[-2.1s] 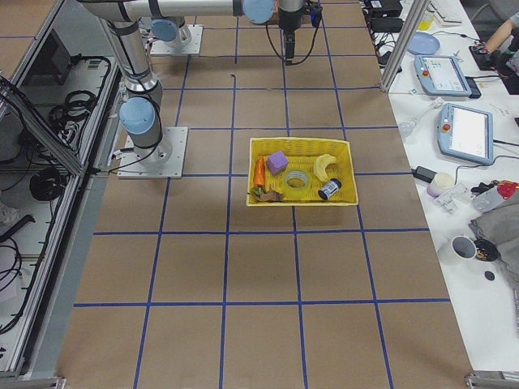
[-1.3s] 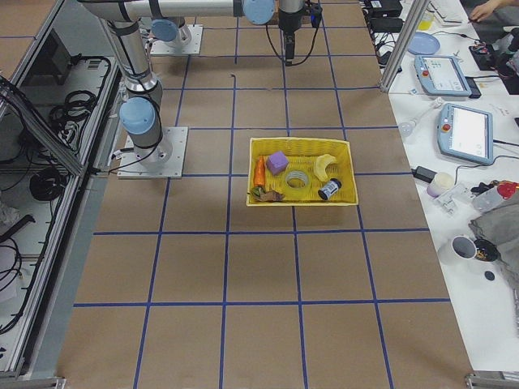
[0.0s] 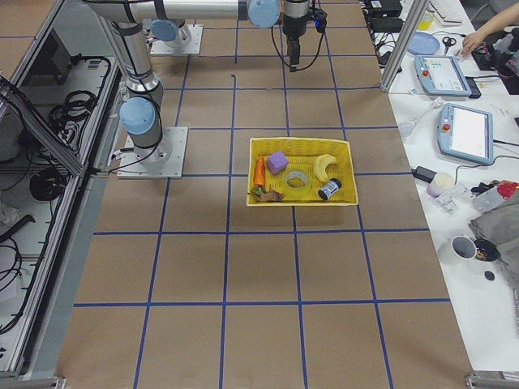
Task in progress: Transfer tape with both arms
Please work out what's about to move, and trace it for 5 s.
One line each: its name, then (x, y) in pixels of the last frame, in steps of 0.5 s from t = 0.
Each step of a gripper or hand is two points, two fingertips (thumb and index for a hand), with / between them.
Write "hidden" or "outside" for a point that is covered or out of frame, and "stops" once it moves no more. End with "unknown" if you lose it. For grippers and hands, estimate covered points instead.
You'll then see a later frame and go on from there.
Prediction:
yellow tape roll: (297, 183) (297, 183) (297, 183) (297, 183) (300, 177) (309, 161) (319, 145) (320, 113) (312, 85) (301, 80) (301, 81)
human hand: (464, 50)/(461, 55) (454, 46)/(454, 54) (456, 47)/(457, 55) (459, 49)/(461, 57) (464, 50)/(465, 57) (469, 49)/(469, 54) (475, 48)/(472, 51) stops
robot's right gripper: (290, 56)/(293, 71) (298, 79)/(304, 96) (306, 129)/(318, 147) (300, 171)/(317, 186) (297, 184)/(307, 194) (303, 187)/(306, 191) (324, 167)/(327, 171) (332, 113)/(334, 117) (315, 84)/(316, 88) (304, 83)/(305, 86) (303, 78)/(306, 88)

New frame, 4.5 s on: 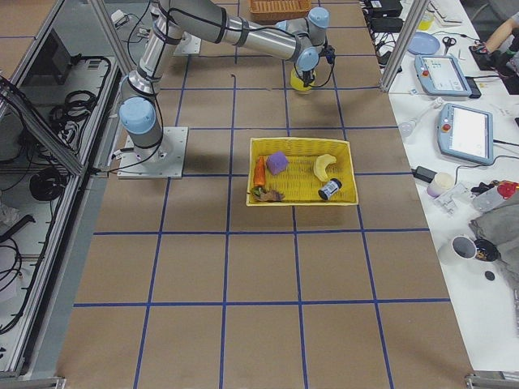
robot's left gripper: outside outside outside/(291, 3) (303, 19)/(306, 27) (304, 46)/(306, 54) (303, 64)/(304, 72) (302, 71)/(302, 79) (303, 73)/(304, 75) (312, 42)/(313, 44) outside outside
robot's right gripper: (304, 83)/(305, 86) (303, 78)/(306, 88) (313, 64)/(317, 79) (306, 57)/(309, 73) (301, 53)/(303, 69) stops

